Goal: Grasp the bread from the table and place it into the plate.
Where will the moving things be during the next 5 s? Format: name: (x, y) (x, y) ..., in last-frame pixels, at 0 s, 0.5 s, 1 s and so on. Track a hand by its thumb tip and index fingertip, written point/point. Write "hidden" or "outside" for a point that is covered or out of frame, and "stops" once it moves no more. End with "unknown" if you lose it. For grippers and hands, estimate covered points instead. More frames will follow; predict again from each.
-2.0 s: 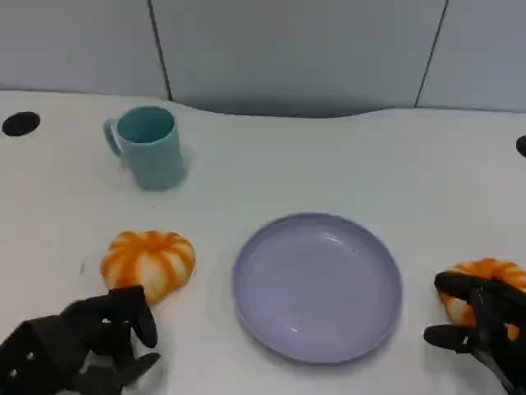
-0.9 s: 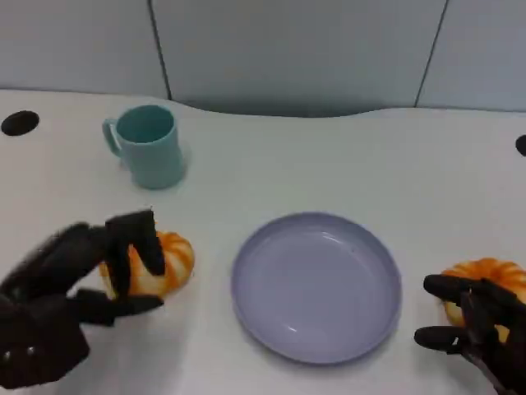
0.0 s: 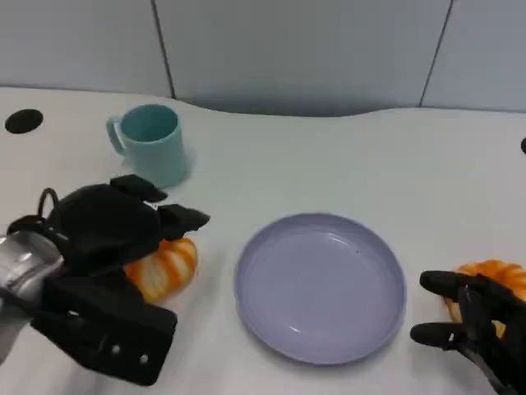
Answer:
orange striped ring bread: (148, 267) (148, 267) (150, 265) (149, 263) (148, 261) (147, 257) (151, 247) (162, 237) (155, 239) stops
left robot hand: (156, 276)/(208, 218) (150, 278)/(195, 224) (150, 276)/(189, 230) (149, 275)/(186, 230) (147, 272)/(179, 229) (144, 268)/(173, 226) (147, 256)/(173, 217) (176, 227)/(190, 202) (228, 208)/(228, 188) (209, 214)/(231, 190) (160, 237)/(210, 203)
right robot hand: (412, 332)/(421, 279) (414, 332)/(425, 277) (415, 332)/(426, 277) (417, 331)/(428, 277) (418, 330)/(429, 275) (418, 329)/(430, 274) (419, 328)/(430, 273) (416, 325)/(427, 270) stops

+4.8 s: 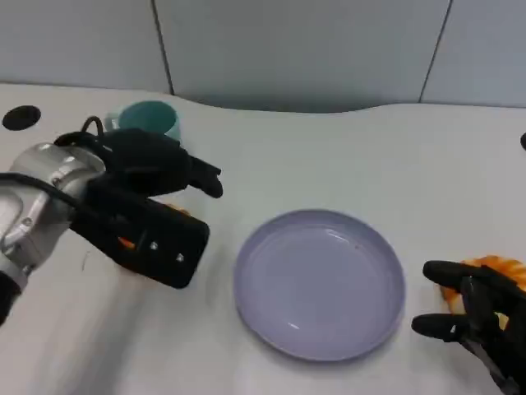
orange striped ring bread: (155, 239) (155, 239) (152, 236) (147, 232) (145, 235) (148, 237) (161, 230) (201, 226) (255, 229) (290, 254) (302, 275)
left robot hand: (164, 229)/(219, 195) (154, 249)/(197, 214) (145, 258)/(182, 218) (141, 257)/(171, 214) (138, 257)/(166, 213) (142, 256)/(168, 212) (154, 250)/(177, 207) (189, 253)/(214, 206) (237, 262)/(268, 208) (266, 287)/(304, 239) (269, 301)/(322, 263)

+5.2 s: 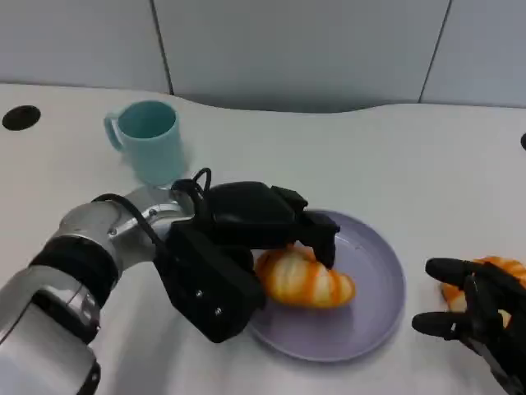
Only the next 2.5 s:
orange striped ring bread: (304, 278) (302, 307) (293, 308) stops
left robot hand: (266, 301)/(327, 266) (269, 298)/(350, 238) (238, 276)/(307, 204) (174, 268)/(206, 194) (141, 334)/(138, 319) (150, 355)/(136, 341)

